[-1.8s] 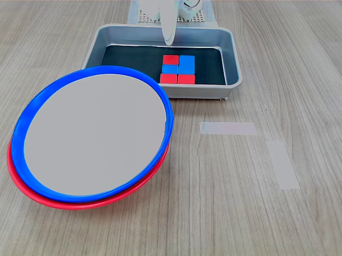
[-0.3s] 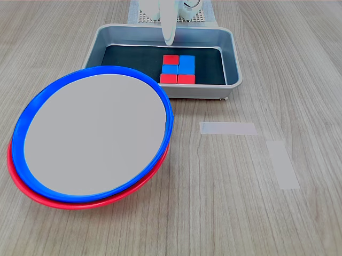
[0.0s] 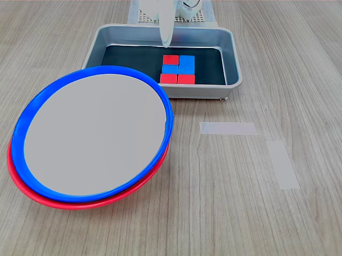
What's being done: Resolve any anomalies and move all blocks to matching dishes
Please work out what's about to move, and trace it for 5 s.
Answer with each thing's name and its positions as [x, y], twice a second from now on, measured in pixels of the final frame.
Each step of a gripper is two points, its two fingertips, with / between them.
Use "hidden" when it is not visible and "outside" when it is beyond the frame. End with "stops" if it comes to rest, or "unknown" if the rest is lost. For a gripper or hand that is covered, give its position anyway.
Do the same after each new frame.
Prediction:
blue-rimmed dish: [93, 134] [93, 134] [93, 134] [85, 137] [74, 127] [99, 116] [227, 112] [253, 148] stops
white robot gripper: [166, 47]/[165, 43] [129, 37]/[127, 35] [108, 79]/[104, 87] [102, 83]/[99, 89] [94, 67]/[90, 71] [111, 49]/[107, 51] [197, 38]/[199, 41] [222, 85]/[226, 90] [221, 97]/[226, 103] [229, 95]/[240, 102] [217, 97]/[227, 104]

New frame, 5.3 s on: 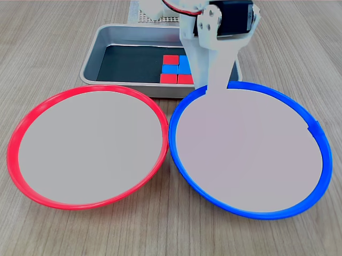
blue-rimmed dish: [251, 150] [252, 150] [257, 155] stops
red cube: [168, 84] [168, 84] [168, 84] [168, 84] [168, 84] [168, 84] [168, 84] [162, 83] [147, 81] [144, 81] [144, 81]
red cube: [186, 84] [186, 84] [186, 84] [186, 84] [186, 84] [186, 84] [186, 84] [181, 84] [168, 83] stops
blue cube: [170, 75] [170, 75] [170, 75] [170, 75] [170, 75] [170, 75] [170, 75] [158, 73] [127, 69] [121, 68] [121, 68]
blue cube: [186, 75] [186, 75] [186, 75] [186, 75] [186, 75] [186, 75] [186, 75] [174, 73] [143, 70] [137, 69] [137, 69]
white robot gripper: [206, 100]/[214, 107] [213, 97]/[220, 104] [215, 104]/[224, 110] [197, 76]/[210, 81] [174, 41]/[191, 44] [180, 48]/[194, 50] [193, 65]/[202, 66] [191, 68]/[197, 69] [167, 50]/[175, 51] [180, 43]/[188, 53] [184, 50]/[190, 63]

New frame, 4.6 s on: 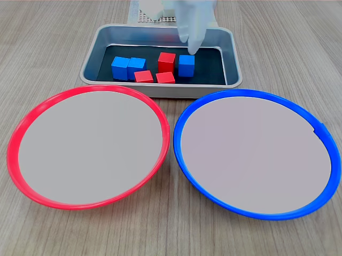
red cube: [167, 63] [167, 63] [167, 63] [167, 63] [167, 63] [167, 63] [167, 63] [184, 71] [228, 91] [203, 103] [82, 106]
blue cube: [186, 66] [187, 65] [194, 75] [226, 123] [257, 172] stops
white robot gripper: [184, 42]/[192, 54] [184, 52]/[190, 65] [187, 62]/[192, 75] [200, 71]/[211, 84] [213, 81]/[230, 93] [169, 52]/[188, 61] [153, 54]/[175, 61] [171, 68]/[194, 76] [216, 86]/[238, 99] [196, 99]/[209, 112] [88, 99]/[81, 111]

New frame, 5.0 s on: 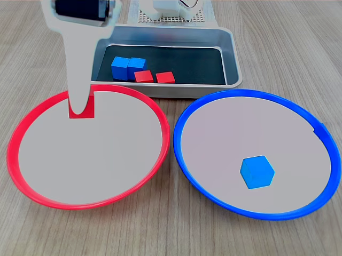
red cube: [81, 103] [100, 137] [113, 160] stops
red cube: [166, 83] [166, 83] [165, 83] [165, 82] [156, 70] [127, 71] [93, 137] [89, 146] stops
white robot gripper: [85, 101]/[78, 114] [117, 69]/[119, 81] [146, 55]/[155, 67] [161, 71]/[172, 85] [154, 63]/[162, 75] [127, 57]/[130, 68] [101, 87]/[97, 101] [121, 52]/[126, 61] [132, 64]/[144, 73] [133, 72]/[146, 83] [133, 75]/[147, 86]

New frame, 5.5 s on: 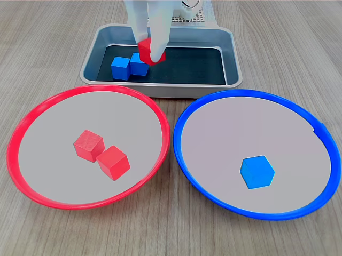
red cube: [113, 163] [108, 166] [100, 170] stops
red cube: [152, 52] [121, 107] [111, 149] stops
red cube: [89, 146] [85, 150] [80, 155] stops
blue cube: [121, 68] [121, 68] [121, 68] [121, 68] [130, 69] [172, 70] [215, 70] [225, 103] [235, 136] [242, 156] [242, 156]
white robot gripper: [143, 46]/[155, 61] [121, 80]/[121, 96] [111, 69]/[116, 84] [115, 44]/[116, 55] [130, 54]/[126, 68] [169, 58]/[174, 72] [207, 61]/[222, 75] [177, 51]/[186, 62] [147, 40]/[149, 49] [131, 37]/[130, 45] [135, 44]/[135, 54]

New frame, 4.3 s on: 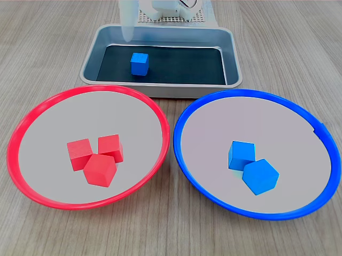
blue cube: [260, 177] [260, 177] [260, 177] [260, 177] [260, 177] [256, 175] [253, 174] stops
blue cube: [139, 64] [140, 62] [141, 61] [153, 66] [216, 97] [265, 148] [278, 170] [274, 165] [269, 160] stops
white robot gripper: [129, 34]/[128, 42] [133, 41]/[133, 51] [138, 48]/[138, 60] [152, 60]/[156, 73] [209, 89]/[224, 102] [224, 107]/[241, 115] [208, 96]/[220, 98] [190, 70]/[196, 69] [173, 44]/[172, 39] stops

